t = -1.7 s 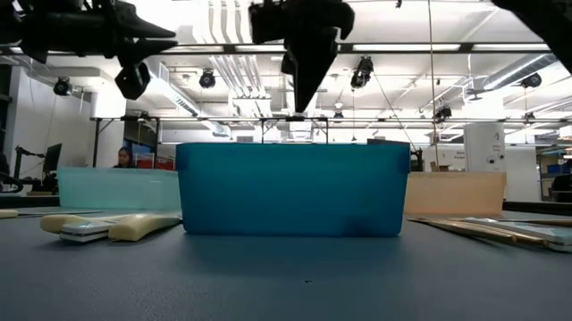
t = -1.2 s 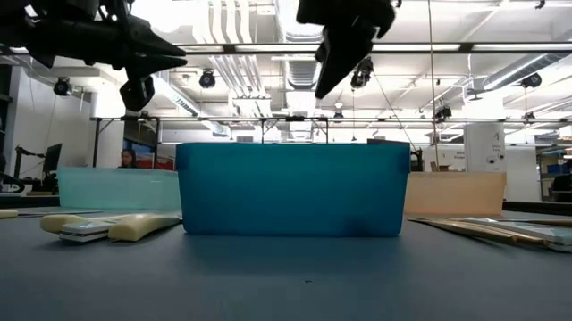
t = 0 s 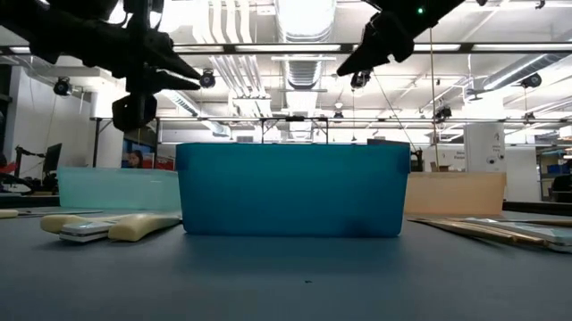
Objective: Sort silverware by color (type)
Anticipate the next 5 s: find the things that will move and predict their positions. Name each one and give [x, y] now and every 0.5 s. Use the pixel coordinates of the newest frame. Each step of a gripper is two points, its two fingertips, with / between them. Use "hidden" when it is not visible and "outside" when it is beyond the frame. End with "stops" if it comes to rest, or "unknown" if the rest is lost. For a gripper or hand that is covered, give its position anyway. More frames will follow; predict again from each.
cream-handled knife: [38, 213] [38, 213] [38, 213] [38, 213] [38, 213] [38, 213] [38, 213] [39, 213] [39, 213] [47, 199] [92, 152]
robot's left gripper: [199, 86]/[200, 81] [110, 141]/[112, 139] [8, 170]/[10, 170] outside outside/[10, 196] [17, 197]/[27, 202] [7, 212]/[18, 217] [8, 216]/[17, 220] [13, 217]/[19, 219] [18, 216]/[19, 216] [102, 148]/[102, 148]
robot's right gripper: [337, 73]/[337, 72] [332, 64]/[331, 63] [332, 65]/[331, 65] [329, 62]/[329, 62] stops

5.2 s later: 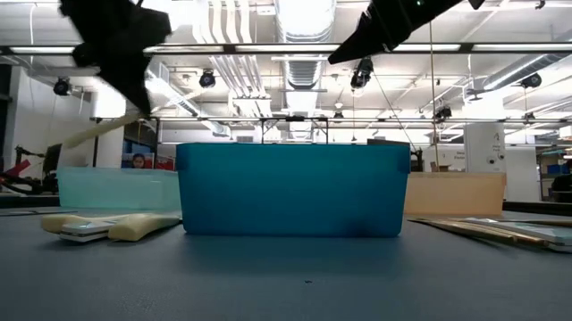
cream-handled knife: [130, 119] [206, 70] [228, 58] [230, 63] [233, 67] [239, 67] [247, 66] [254, 65] [250, 59] [255, 76] [256, 103]
robot's left gripper: [152, 110]/[152, 110] [219, 58]/[219, 59] [229, 50]/[229, 50] [233, 59]/[233, 59] [237, 60]/[237, 60] [238, 60]/[240, 60] [233, 57]/[243, 59] [217, 36]/[224, 38] outside outside outside
robot's right gripper: [328, 62]/[328, 62] [316, 53]/[317, 56] [271, 43]/[274, 46] [251, 39]/[259, 48] [247, 25]/[258, 36] [253, 30]/[254, 31] [254, 38]/[254, 38] [258, 36]/[258, 36] [249, 17]/[249, 17] [254, 37]/[254, 37] [253, 62]/[253, 62]

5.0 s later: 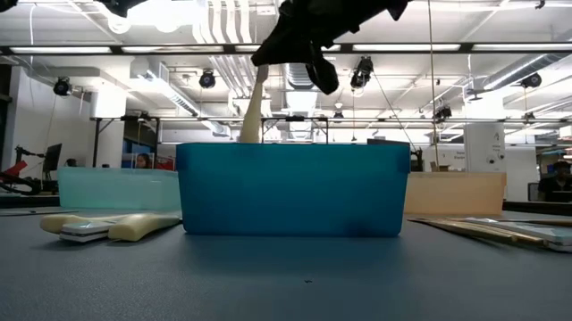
cream-handled knife: [256, 103] [253, 114] [251, 125] [250, 137] [247, 143] [246, 144] [241, 147] [236, 150] [234, 151] [234, 153] hidden
robot's right gripper: [253, 62]/[253, 62] [247, 74]/[247, 74] [253, 84]/[253, 84] [251, 97]/[251, 97] [250, 105]/[250, 105] [251, 106]/[251, 106] [249, 104]/[252, 108] [249, 103]/[252, 108] [248, 103]/[252, 109] [247, 103]/[253, 111] [244, 98]/[250, 106]

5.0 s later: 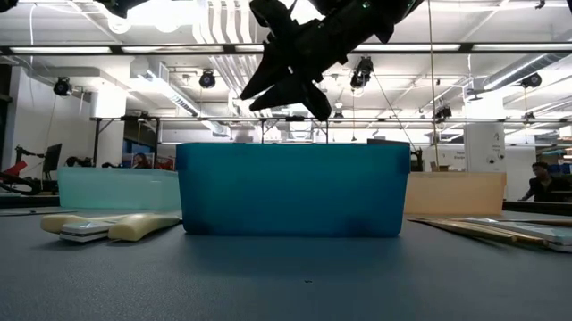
knife with blue-grey handle: [13, 212] [13, 212] [13, 212] [13, 212] [13, 212] [13, 212] [13, 212] [13, 212] [13, 212] [15, 211] [29, 210]
robot's left gripper: outside outside outside [171, 55]/[170, 47] [156, 105]/[158, 98] [105, 136]/[110, 130] [24, 179]/[29, 179] [4, 191]/[7, 195] outside [4, 215]/[6, 219] [15, 216]/[15, 217]
robot's right gripper: [244, 98]/[250, 106] [244, 98]/[249, 105] [256, 104]/[260, 109] [284, 100]/[287, 103] [307, 103]/[309, 104] [335, 120]/[337, 121] [334, 120]/[336, 120] [331, 119]/[334, 119] [334, 124]/[336, 124] [338, 132]/[340, 132] [337, 131]/[339, 131]

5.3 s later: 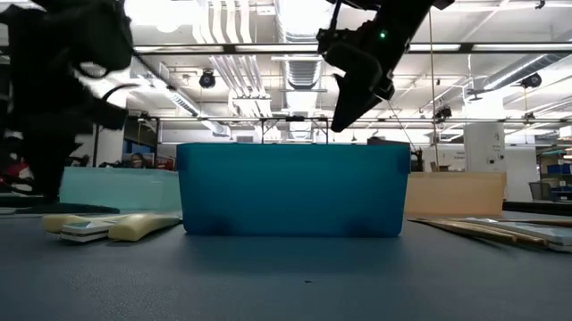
knife with blue-grey handle: [43, 210] [23, 213] [23, 213] [23, 213] [23, 213] [29, 212] [72, 177] [150, 108] [198, 71] [217, 75] [222, 83]
robot's left gripper: [55, 197]/[55, 197] [72, 160]/[72, 160] outside outside [9, 219]/[11, 220] [15, 219]/[16, 219] [77, 180]/[77, 180] [177, 84]/[177, 84] [206, 67]/[206, 67] [233, 68]/[233, 68] [233, 68]/[234, 69]
robot's right gripper: [334, 130]/[336, 130] [323, 121]/[325, 122] [315, 116]/[317, 117] [315, 116]/[316, 116] [312, 114]/[314, 115] [312, 114]/[314, 115] [290, 104]/[293, 106] [260, 45]/[263, 51] [253, 18]/[263, 39] [247, 29]/[257, 47] [250, 41]/[250, 41]

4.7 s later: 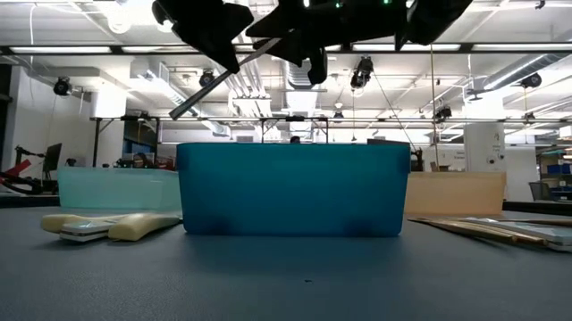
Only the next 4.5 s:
knife with blue-grey handle: [224, 77] [221, 87] [211, 130] [163, 190] [88, 210] [88, 210] [88, 210] [88, 210] [88, 210] [75, 211]
robot's left gripper: [234, 68]/[234, 68] [231, 66]/[235, 68] [222, 70]/[226, 74] [191, 117]/[186, 120] [147, 155]/[134, 158] [108, 200]/[96, 205] [102, 211]/[90, 216] [123, 182]/[114, 186] [102, 204]/[101, 204] [87, 214]/[87, 214]
robot's right gripper: [249, 35]/[254, 45] [250, 43]/[250, 43] [256, 47]/[256, 47] [276, 80]/[276, 80] [279, 85]/[279, 85] [279, 85]/[279, 85] [280, 87]/[280, 87] [281, 91]/[281, 91] stops

